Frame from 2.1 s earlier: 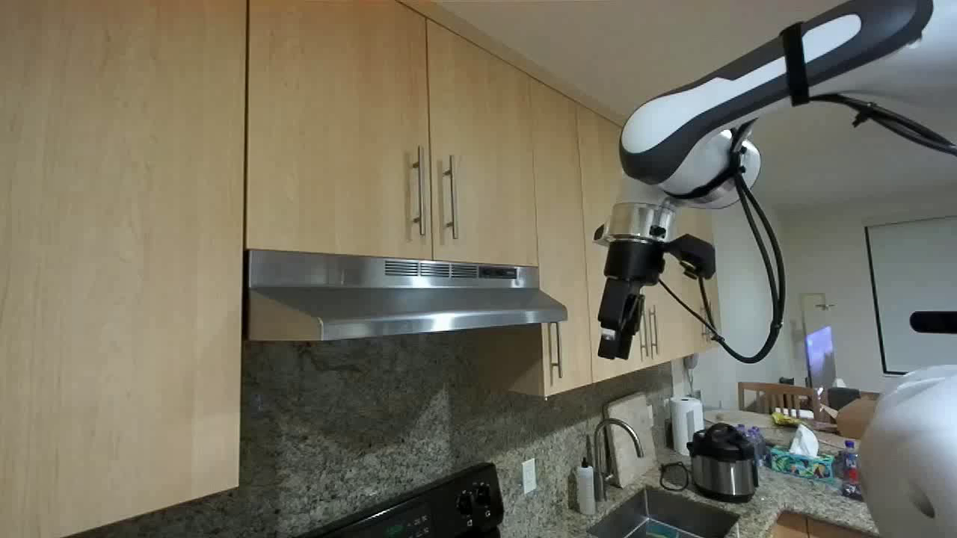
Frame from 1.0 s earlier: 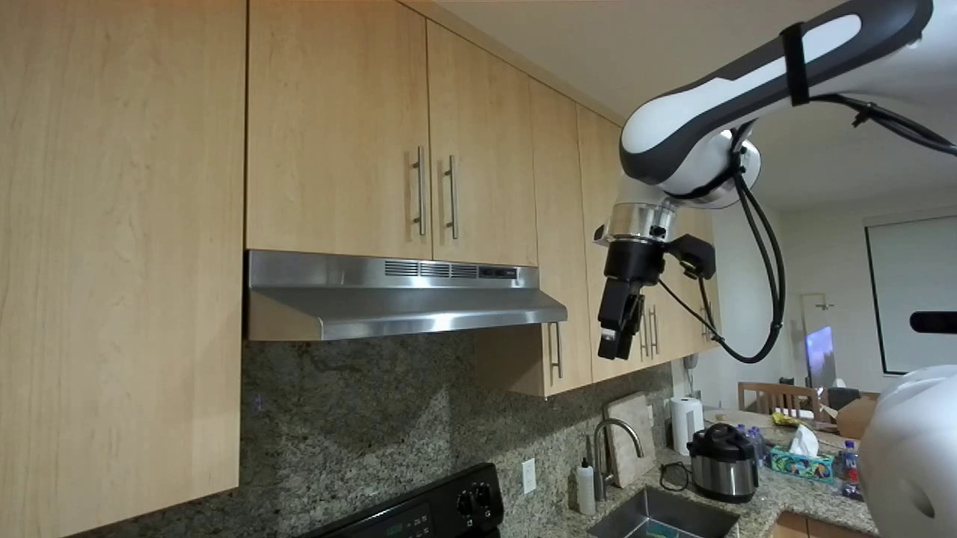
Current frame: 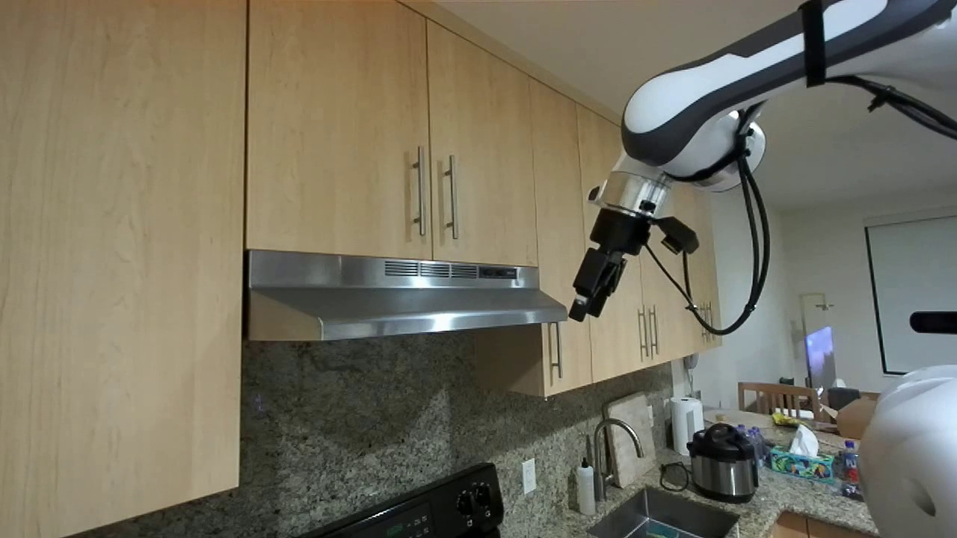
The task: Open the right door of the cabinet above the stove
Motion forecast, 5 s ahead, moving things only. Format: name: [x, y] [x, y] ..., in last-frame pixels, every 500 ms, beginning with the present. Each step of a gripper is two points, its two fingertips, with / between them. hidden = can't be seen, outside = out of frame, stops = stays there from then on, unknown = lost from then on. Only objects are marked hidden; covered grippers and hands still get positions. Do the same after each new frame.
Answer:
gripper: [594, 318]/[577, 322] [556, 249]/[534, 258] [553, 242]/[530, 252] [537, 216]/[511, 228] [525, 185]/[494, 198] [501, 176]/[470, 189] [503, 177]/[472, 190] [490, 181]/[459, 192] [488, 191]/[457, 200] [476, 192]/[446, 204] [486, 192]/[457, 208]

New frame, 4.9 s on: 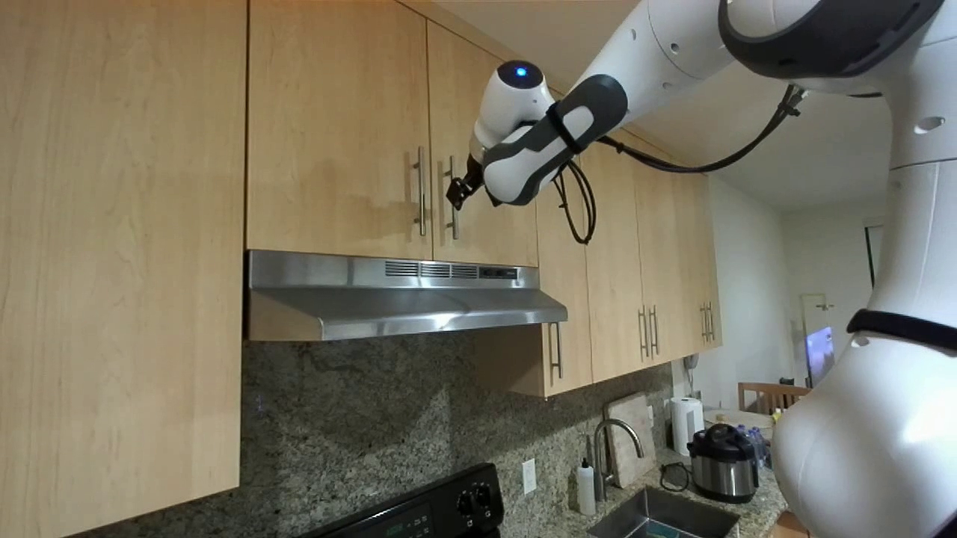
gripper: [487, 191]/[457, 206] [490, 201]/[455, 209] [491, 199]/[454, 199] [485, 199]/[448, 199] [486, 208]/[449, 208] [483, 208]/[448, 208] [482, 208]/[447, 212] [488, 206]/[454, 213] [490, 207]/[457, 213] [492, 209]/[459, 213] [497, 214]/[462, 213]

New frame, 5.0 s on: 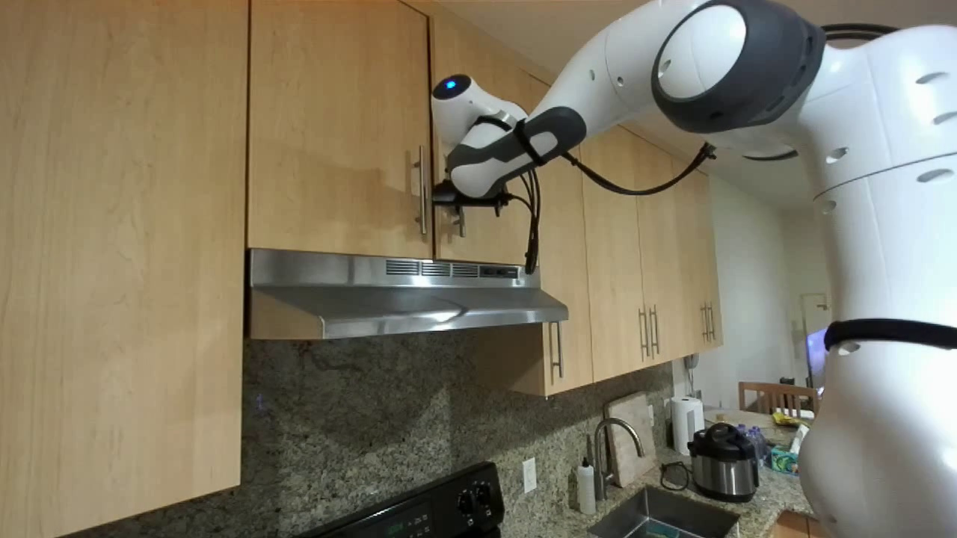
light wood cabinet door with metal handle: [489, 155] [495, 152] [499, 151] [499, 151] [499, 151] [500, 151] [505, 148] [513, 145] [522, 142] [532, 140] [548, 140]
gripper: [497, 214]/[462, 213] [509, 209]/[474, 209] [518, 206]/[482, 206] [514, 206]/[477, 206] [515, 206]/[478, 205] [519, 209]/[482, 205] [526, 208]/[489, 204] [545, 207]/[507, 201] [567, 206]/[529, 198] [585, 205]/[546, 197] [628, 200]/[589, 190]

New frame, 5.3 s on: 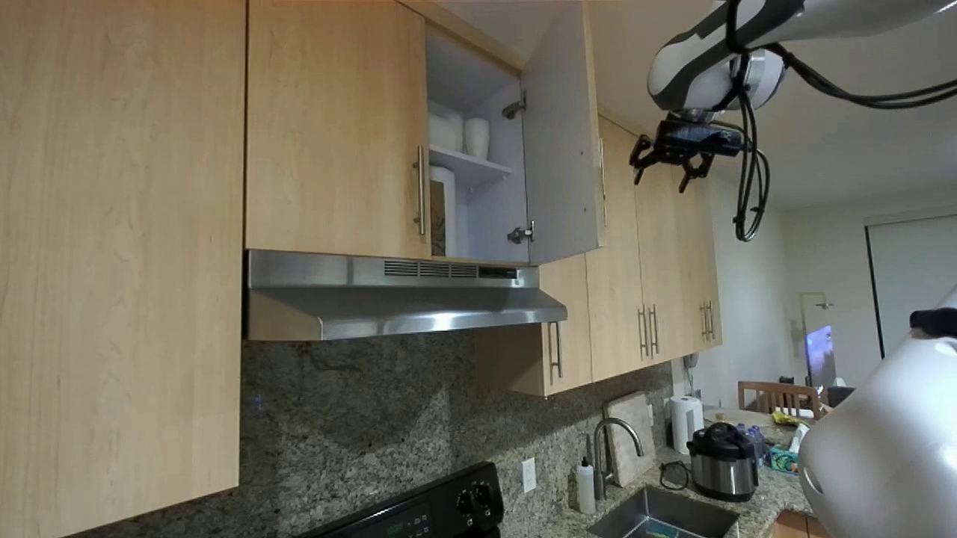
gripper: [680, 191]/[639, 184] [705, 181]/[662, 175] [712, 164]/[668, 158] [676, 148]/[633, 143] [626, 152]/[586, 147] [591, 167]/[554, 165] [552, 185]/[516, 184] [545, 204]/[510, 207] [567, 206]/[531, 213] [578, 209]/[543, 218] [589, 212]/[554, 220]

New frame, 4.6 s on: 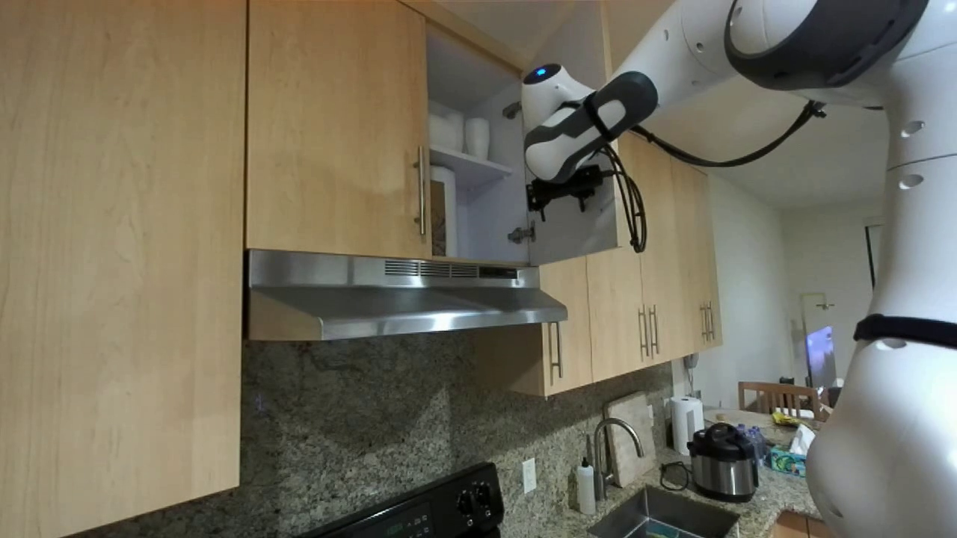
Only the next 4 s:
light wood cabinet door with metal handle: [567, 139] [573, 141] [576, 142] [580, 143] [584, 145] stops
gripper: [581, 210]/[545, 219] [591, 212]/[555, 220] [600, 206]/[564, 212] [612, 201]/[575, 205] [625, 201]/[587, 203] [637, 202]/[600, 203] [647, 203]/[610, 204] [651, 199]/[613, 199] [629, 186]/[591, 186]

